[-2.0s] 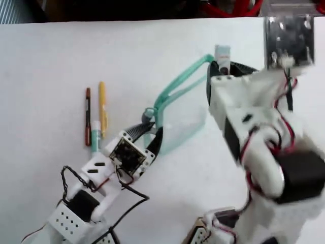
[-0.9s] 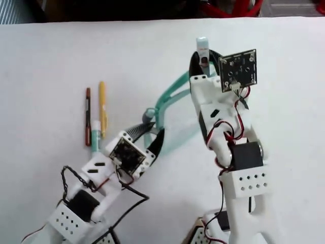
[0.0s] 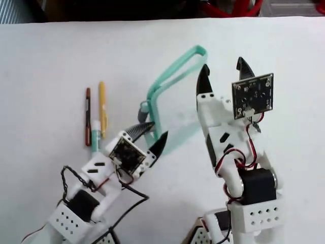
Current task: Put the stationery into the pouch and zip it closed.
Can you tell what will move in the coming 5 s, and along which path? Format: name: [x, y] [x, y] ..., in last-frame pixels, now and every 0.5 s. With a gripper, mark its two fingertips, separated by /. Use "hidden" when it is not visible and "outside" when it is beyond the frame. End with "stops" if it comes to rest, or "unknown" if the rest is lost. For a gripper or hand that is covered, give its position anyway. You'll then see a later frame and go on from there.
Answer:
translucent pouch with teal zipper: [178, 101] [190, 107] [209, 109] [200, 118] [194, 118] [187, 113] [182, 113] [182, 112] [183, 107] [172, 99] [157, 92]
left gripper: [154, 122]/[168, 131] [168, 133]/[171, 135] [168, 132]/[171, 134] [169, 132]/[176, 143] [166, 136]/[174, 147] [165, 136]/[173, 145] [161, 145]/[180, 164] [169, 137]/[187, 152] [169, 128]/[185, 136] [154, 121]/[171, 125] [136, 115]/[154, 115]
right gripper: [205, 64]/[240, 56] [215, 71]/[248, 68] [263, 70]/[291, 80] [244, 67]/[259, 69] [234, 63]/[249, 65] [225, 53]/[239, 55] [216, 51]/[230, 52] [213, 51]/[227, 51] [213, 52]/[227, 52] [216, 61]/[230, 61] [220, 72]/[234, 73]

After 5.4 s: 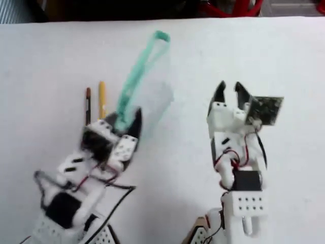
translucent pouch with teal zipper: [145, 85] [72, 70] [52, 67] [53, 74] [27, 93] [8, 119] [5, 130] [9, 132] stops
left gripper: [121, 110]/[140, 107] [59, 97]/[73, 95] [43, 91]/[55, 90] [45, 99]/[56, 97] [24, 122]/[35, 117] [6, 143]/[10, 137] [0, 148]/[2, 141] [0, 145]/[6, 139] stops
right gripper: [223, 81]/[237, 82] [206, 88]/[218, 88] [199, 90]/[211, 90] [198, 90]/[210, 90] [159, 99]/[170, 96] [116, 104]/[127, 99] [103, 105]/[113, 101] [98, 107]/[109, 104] [97, 108]/[108, 106] [100, 108]/[108, 106] [103, 108]/[108, 107]

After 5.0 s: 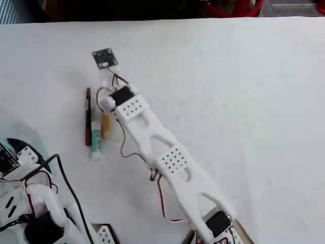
translucent pouch with teal zipper: [10, 132] [38, 105] [61, 84] [64, 84] [64, 84] [77, 85] [106, 79] [140, 84] [175, 88] [183, 94] [184, 96]
yellow pen: [105, 112] [110, 111] [115, 110] [123, 111] [130, 112] [131, 112] [171, 89] [202, 72] [232, 55] [231, 43] [221, 35]
left gripper: [0, 143]/[8, 138] [24, 126]/[37, 118] [45, 113]/[62, 102] [48, 112]/[65, 101] [48, 112]/[65, 101] [60, 110]/[77, 103] [88, 99]/[104, 95] [121, 100]/[135, 98] [153, 101]/[167, 102] [162, 106]/[175, 109] [164, 109]/[178, 113]
right gripper: [103, 108]/[108, 107] [107, 107]/[112, 105] [112, 106]/[117, 104] [118, 106]/[123, 104] [123, 105]/[128, 103] [123, 105]/[128, 103] [165, 80]/[171, 78] [197, 64]/[203, 62] [229, 47]/[236, 46] [226, 29]/[234, 29] [216, 14]/[226, 15]

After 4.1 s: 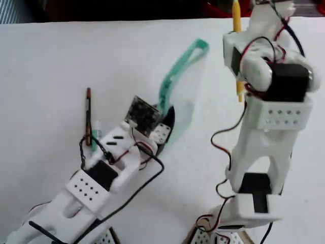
translucent pouch with teal zipper: [181, 93] [183, 94] [185, 96] [186, 97] [187, 97] [187, 97] [185, 97] [183, 97] [165, 90] [83, 71] [0, 109]
yellow pen: [238, 50] [229, 42] [219, 34] [214, 33] [212, 38] [207, 48] [193, 83] [180, 110] [160, 105] [99, 83] hidden
left gripper: [160, 103]/[173, 106] [162, 106]/[176, 110] [164, 109]/[178, 114] [165, 110]/[179, 115] [165, 110]/[179, 115] [165, 110]/[179, 115] [163, 109]/[177, 114] [161, 109]/[176, 114] [143, 105]/[159, 107] [63, 97]/[83, 90] [0, 126]/[0, 119]
right gripper: [234, 42]/[241, 41] [224, 26]/[233, 27] [214, 11]/[224, 12] [209, 13]/[219, 13] [208, 25]/[217, 25] [205, 37]/[216, 36] [199, 48]/[217, 43] [202, 60]/[224, 53] [229, 73]/[248, 73] [205, 81]/[223, 80] [125, 107]/[138, 100]

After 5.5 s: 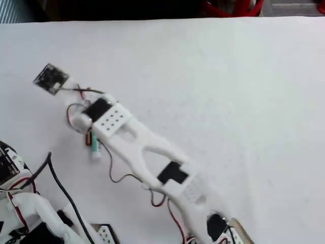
translucent pouch with teal zipper: hidden hidden [0, 119] [5, 103] [5, 99] [5, 99] [7, 96] [54, 92] [92, 89] [87, 92] [82, 94]
brown and black pen: [88, 117] [88, 117] [98, 118] [105, 116] [105, 116] [105, 116] [129, 119] [136, 117] [141, 115] stops
green and white glue stick: [96, 140] [96, 140] [107, 141] [121, 141] [122, 141] [123, 141] stops
left gripper: [0, 146]/[0, 138] [0, 144]/[0, 136] [0, 137]/[0, 131] [2, 128]/[14, 121] [4, 127]/[17, 119] [4, 127]/[17, 119] [9, 125]/[21, 119] [48, 116]/[62, 111] [79, 110]/[94, 104] [73, 112]/[89, 104] [68, 113]/[84, 105]
right gripper: [81, 125]/[90, 116] [85, 128]/[94, 119] [99, 124]/[108, 117] [122, 114]/[131, 108] [102, 120]/[111, 114] [100, 128]/[109, 122] [118, 124]/[127, 118] [145, 102]/[153, 96] [164, 87]/[172, 81] [153, 98]/[160, 99] [142, 109]/[148, 118]

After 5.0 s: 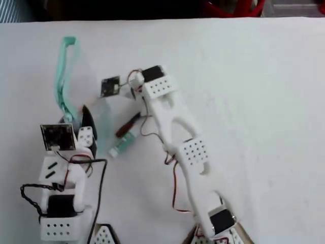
translucent pouch with teal zipper: [82, 94] [82, 94] [82, 94] [85, 94] [106, 94] [110, 93] [108, 93] [108, 93] [105, 92] [103, 91] [85, 95]
brown and black pen: [139, 116] [137, 119] [145, 111] [176, 81] [191, 38] [140, 29] [96, 29] [95, 30] hidden hidden [90, 105]
left gripper: [68, 113]/[84, 105] [68, 113]/[84, 105] [68, 113]/[84, 105] [70, 112]/[87, 105] [94, 113]/[108, 111] [96, 114]/[110, 112] [94, 114]/[108, 112] [94, 114]/[109, 112] [89, 115]/[105, 111] [89, 115]/[108, 112] [71, 117]/[91, 108]
right gripper: [142, 109]/[148, 118] [143, 114]/[146, 119] [151, 108]/[151, 113] [184, 86]/[186, 82] [190, 44]/[198, 42] [137, 35]/[146, 32] [96, 38]/[105, 34] [97, 43]/[106, 38] [107, 55]/[125, 46] [138, 72]/[158, 64] [140, 135]/[144, 105]

